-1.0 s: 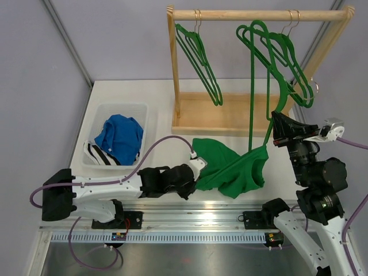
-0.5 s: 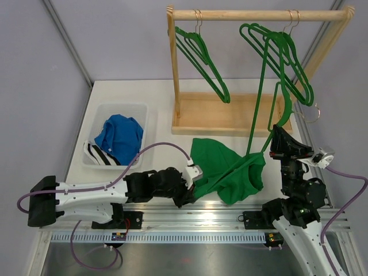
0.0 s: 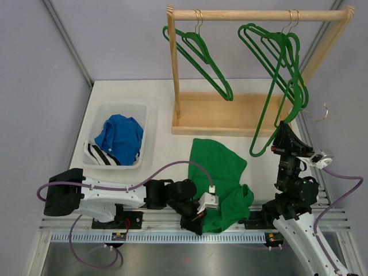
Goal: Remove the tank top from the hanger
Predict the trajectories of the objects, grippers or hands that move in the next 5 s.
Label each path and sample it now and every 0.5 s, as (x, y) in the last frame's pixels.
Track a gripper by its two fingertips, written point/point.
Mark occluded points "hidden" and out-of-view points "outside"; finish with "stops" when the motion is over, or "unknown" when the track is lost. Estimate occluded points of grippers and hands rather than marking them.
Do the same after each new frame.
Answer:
green tank top: (220, 184) (218, 178) (216, 177) (216, 177) (216, 177) (216, 177) (217, 176) (211, 175) (177, 163) (125, 130) (121, 136)
green hanger with gold hook: (279, 99) (283, 95) (264, 108) (252, 79) (262, 61) (271, 64) (268, 63) stops
robot's left gripper: (202, 233)/(202, 234) (193, 183)/(193, 183) (172, 166)/(191, 174) (160, 165)/(179, 173) (158, 166)/(177, 175) (167, 167)/(185, 176) (200, 174)/(217, 186) (216, 185)/(217, 186) (169, 149)/(170, 149) (113, 117)/(114, 117) (120, 138)/(120, 138)
robot's right gripper: (283, 121)/(284, 121) (292, 117)/(292, 117) (273, 111)/(274, 111) (257, 68)/(258, 68) (267, 52)/(268, 52) (264, 57)/(280, 58) (270, 89)/(296, 88) (259, 124)/(281, 114) (258, 130)/(279, 118) (254, 130)/(273, 118) (248, 129)/(265, 117)

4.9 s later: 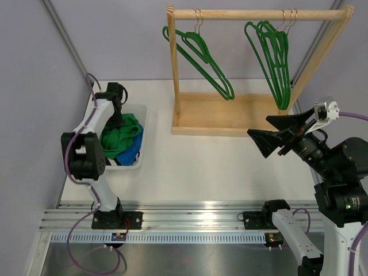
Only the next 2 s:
robot's left gripper: (113, 131)/(114, 130) (103, 122)/(121, 116) (79, 131)/(104, 122) (77, 159)/(102, 153) (80, 158)/(105, 153)
robot's right gripper: (250, 128)/(267, 116) (253, 128)/(271, 119) (269, 132)/(294, 133) (275, 147)/(301, 148) (274, 149)/(300, 151)

